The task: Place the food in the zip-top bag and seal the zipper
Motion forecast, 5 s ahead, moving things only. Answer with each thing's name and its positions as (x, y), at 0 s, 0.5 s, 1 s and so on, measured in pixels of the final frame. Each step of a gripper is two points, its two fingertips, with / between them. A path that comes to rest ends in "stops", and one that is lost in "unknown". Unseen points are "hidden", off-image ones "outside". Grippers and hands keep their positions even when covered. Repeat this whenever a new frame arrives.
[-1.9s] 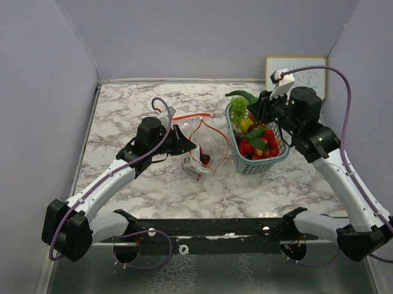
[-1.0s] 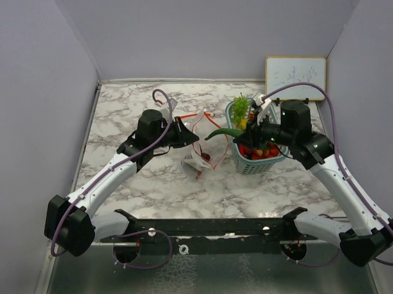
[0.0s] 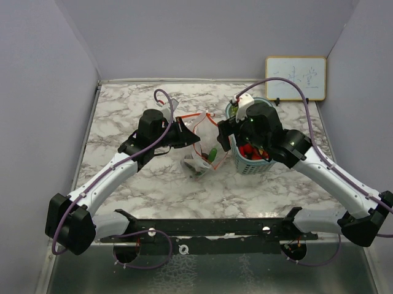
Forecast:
bunch of green grapes: (240, 108) (240, 108) (240, 110) (242, 112) (244, 114) (245, 110) (248, 117) (251, 140) (236, 145) (235, 149) (235, 150)
robot's right gripper: (219, 137)/(240, 125) (241, 126)/(265, 122) (237, 119)/(255, 116) (239, 121)/(253, 119) (244, 121)/(248, 121) (251, 108)/(252, 108) (250, 115)/(252, 115) (252, 133)/(258, 132) (245, 123)/(268, 124) (241, 117)/(262, 119) (240, 124)/(258, 125)

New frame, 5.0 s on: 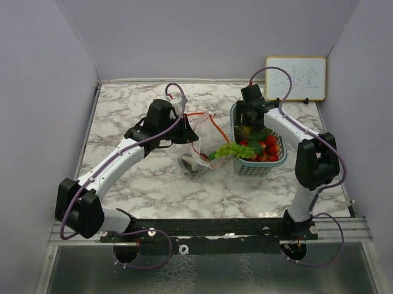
green chili pepper: (204, 162) (201, 161) (201, 161) (201, 161) (201, 161) (201, 161) (200, 161) (197, 161) stops
bunch of green grapes: (235, 150) (234, 150) (234, 150) (234, 150) (233, 151) (231, 153) (231, 157) (234, 181) (229, 198) stops
white garlic bulb: hidden (247, 122) (240, 107) (210, 133) (201, 148) (198, 147) (197, 146) stops
dark red fruit: (255, 130) (255, 130) (255, 130) hidden hidden (255, 130) (254, 128) (254, 122) (244, 120) (221, 132) (213, 149)
robot's left gripper: (198, 138)/(198, 138) (195, 135)/(195, 135) (195, 135)/(195, 135) (197, 135)/(197, 135) (197, 135)/(197, 135) (196, 135)/(196, 135) (193, 133)/(193, 133) (193, 132)/(193, 132) (194, 131)/(194, 131) stops
robot's right gripper: (241, 124)/(257, 125) (250, 119)/(252, 119) (244, 106)/(246, 106) (214, 136)/(216, 135) (212, 130)/(229, 124) (239, 119)/(255, 120) (245, 132)/(263, 133) (250, 131)/(259, 132) (240, 119)/(247, 118) (211, 134)/(214, 131) (196, 136)/(209, 133)

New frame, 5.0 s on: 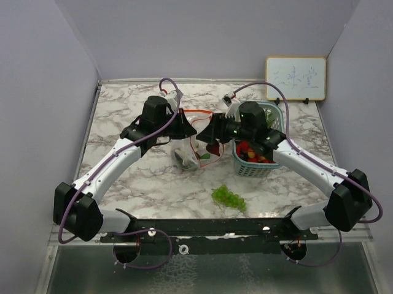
white garlic bulb: (194, 146) (193, 147) (192, 148) (192, 148) (192, 148) (192, 148) (192, 148) (192, 148) (188, 150) stops
dark red fruit: (213, 148) (205, 153) (198, 157) stops
yellow starfruit: hidden hidden (251, 127) (249, 128) (248, 127) (251, 118) (231, 119) (211, 146) (207, 151) stops
robot's right gripper: (197, 137)/(207, 135) (199, 127)/(216, 125) (231, 109)/(252, 113) (240, 125)/(258, 127) (246, 124)/(258, 126) (248, 120)/(261, 122) (226, 112)/(236, 110) (205, 133)/(215, 130) (208, 119)/(227, 119) (207, 122)/(222, 124) (208, 122)/(218, 124)

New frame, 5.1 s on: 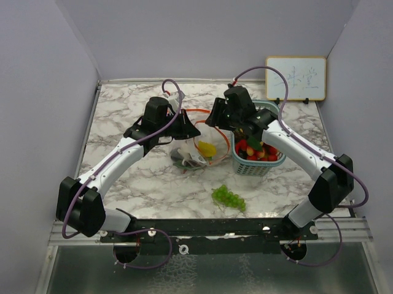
clear zip-top bag with orange zipper: (200, 146) (199, 146) (199, 146) (206, 120) (188, 142) (205, 140) (201, 153) (199, 145) (197, 152) (196, 151) (194, 147)
green chili pepper: (194, 165) (194, 165) (194, 165) (223, 124) hidden hidden hidden hidden hidden hidden hidden
white garlic bulb: (187, 150) (187, 150) (187, 150) hidden (173, 158) (191, 149) (188, 167) (185, 155) (189, 168) (187, 167) (184, 161)
dark red fruit: (198, 159) (198, 159) (198, 159) (214, 131) (192, 155) hidden (206, 167) hidden (207, 164) (204, 162) hidden
yellow starfruit: (207, 149) (207, 149) (206, 149) (212, 120) (187, 142) (203, 136) (202, 152) (197, 142) (198, 152) (196, 151) (195, 146)
robot's left gripper: (200, 133)/(200, 133) (200, 135)/(200, 135) (200, 136)/(200, 136) (176, 117)/(194, 127) (164, 108)/(183, 127) (184, 110)/(195, 131) (192, 118)/(200, 135) (201, 130)/(201, 130) stops
robot's right gripper: (207, 122)/(217, 124) (205, 115)/(218, 118) (209, 118)/(211, 118) (200, 90)/(202, 90) (188, 103)/(189, 102) (192, 123)/(192, 121) (195, 123)/(195, 121) (195, 124)/(195, 121) (197, 127)/(198, 111) (197, 123)/(197, 111) (198, 123)/(198, 115)

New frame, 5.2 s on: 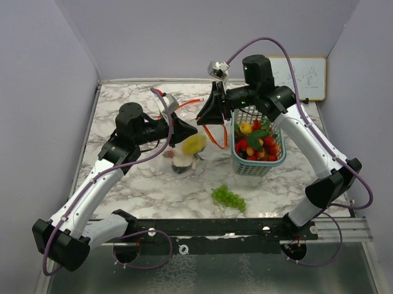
clear zip-top bag with orange zipper: (193, 146) (189, 146) (190, 148) (204, 146) (210, 147) (200, 147) (185, 138) (168, 136) (153, 138) (138, 140) (138, 140)
white garlic bulb: (182, 159) (179, 159) (179, 160) (191, 157) (196, 156) (187, 160) (172, 151) (159, 150) (148, 151) (138, 152) (136, 152)
dark red fruit: hidden hidden hidden (211, 154) (222, 146) hidden (182, 150) hidden hidden hidden hidden
yellow starfruit: (194, 144) (189, 144) (188, 146) (204, 143) (210, 143) (199, 147) (184, 138) (168, 136) (152, 138) (136, 139) (136, 139)
robot's left gripper: (198, 130)/(198, 130) (196, 128)/(196, 128) (193, 126)/(193, 126) (197, 120)/(200, 124) (204, 127)/(204, 127) (195, 126)/(195, 126) (175, 113)/(175, 113) (150, 106)/(150, 106) (134, 100)/(134, 100) (116, 118)/(138, 114) (113, 107)/(141, 105)
robot's right gripper: (197, 122)/(197, 118) (199, 121)/(199, 120) (199, 124)/(199, 123) (200, 122)/(199, 121) (200, 124)/(200, 123) (199, 127)/(199, 125) (200, 127)/(200, 126) (204, 136)/(205, 135) (199, 124)/(210, 113) (190, 112)/(206, 109) (190, 116)/(208, 116)

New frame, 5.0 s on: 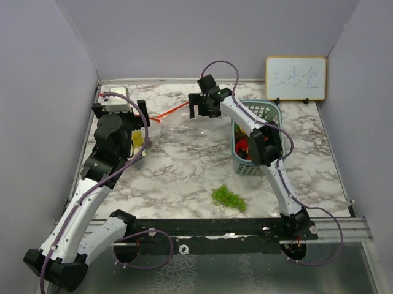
clear zip-top bag with orange zipper: (192, 124) (192, 124) (197, 128) (195, 110) (198, 113) (198, 115) (189, 114) (180, 112) stops
robot's left gripper: (114, 106)/(141, 105) (121, 104)/(148, 106) (124, 94)/(148, 96) (155, 86)/(166, 88) (174, 102)/(184, 106) (183, 114)/(183, 114) (173, 109)/(173, 109) (173, 109)/(173, 109) (170, 109)/(170, 109) (146, 114)/(146, 114) (154, 122)/(163, 119)
robot's right gripper: (190, 118)/(209, 117) (202, 124)/(207, 123) (209, 121)/(210, 120) (208, 99)/(209, 98) (211, 98)/(211, 97) (210, 99)/(210, 98) (196, 106)/(202, 95) (177, 123)/(183, 113) (176, 116)/(177, 115) (209, 99)/(210, 99) (199, 103)/(200, 103)

